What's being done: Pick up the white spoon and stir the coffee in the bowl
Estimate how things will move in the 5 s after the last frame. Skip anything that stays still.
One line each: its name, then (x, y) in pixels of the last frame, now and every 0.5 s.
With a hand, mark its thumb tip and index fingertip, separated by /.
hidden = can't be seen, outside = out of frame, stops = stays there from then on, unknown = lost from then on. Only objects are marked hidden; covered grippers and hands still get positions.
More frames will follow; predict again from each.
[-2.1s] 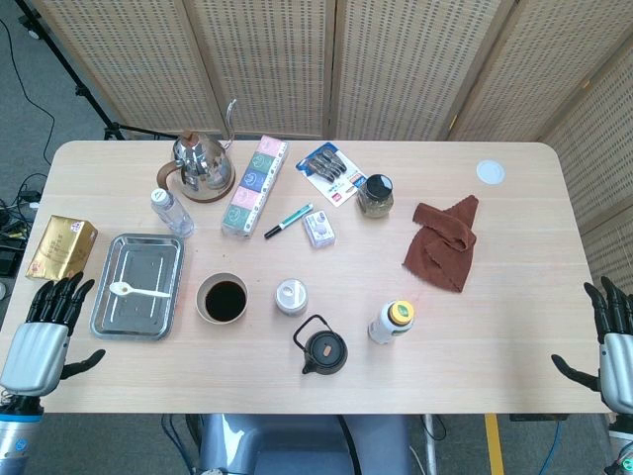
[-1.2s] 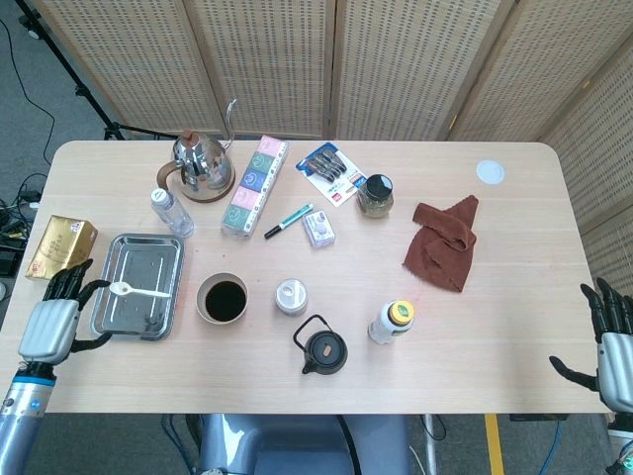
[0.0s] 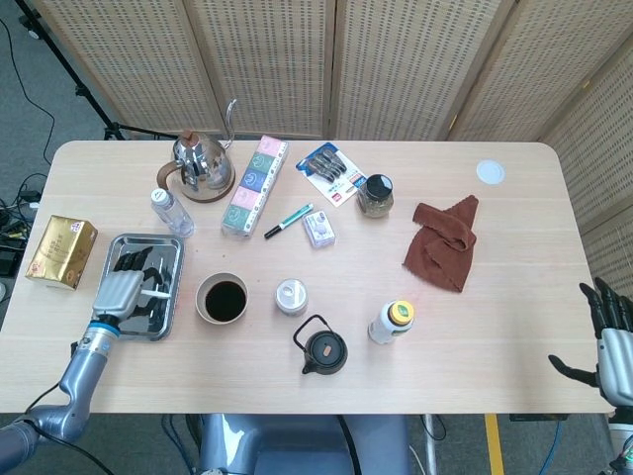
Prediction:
white plastic spoon: (136, 291) (136, 291) (136, 291) (139, 291) (139, 290) (141, 288) (153, 287) (173, 284) (207, 288) (227, 291) (233, 293)
left robot hand: (157, 300)/(160, 280) (160, 300)/(164, 283) (163, 301)/(167, 284) (165, 301)/(168, 285) (165, 300)/(168, 287) (164, 298)/(168, 288) (175, 300)/(179, 290) (189, 296)/(192, 288) (220, 296)/(222, 287) (237, 295)/(239, 286) (243, 295)/(245, 287)

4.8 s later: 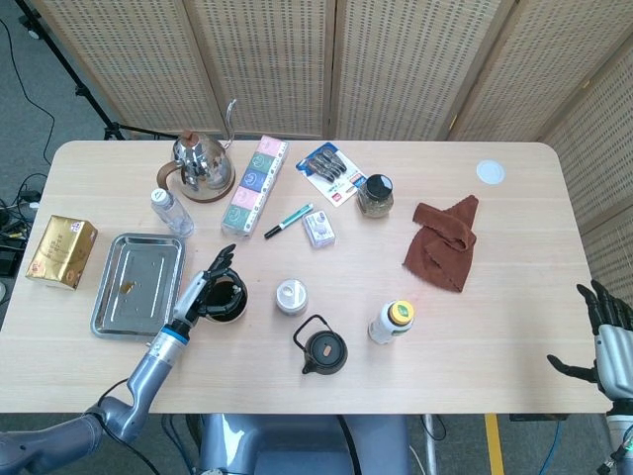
right robot hand: (548, 356)/(578, 285) (548, 356)/(578, 285) (547, 356)/(577, 286) (545, 357)/(573, 286) (544, 356)/(572, 285) (542, 356)/(570, 286) (541, 357)/(569, 287) stops

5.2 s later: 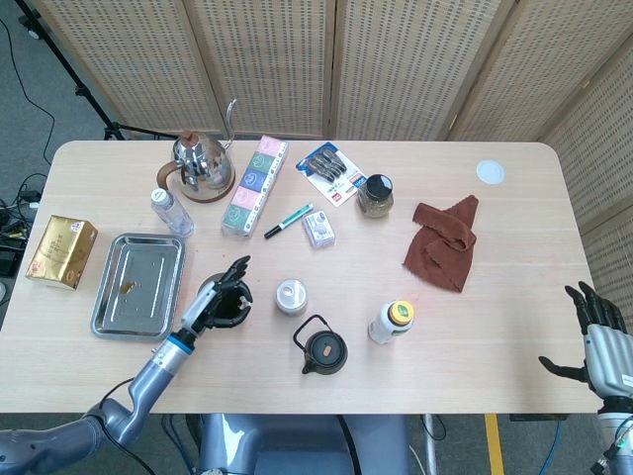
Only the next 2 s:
left robot hand: (248, 308)/(250, 300) (235, 304)/(237, 296) (238, 305)/(242, 288) (234, 305)/(239, 269) (228, 303)/(229, 257)

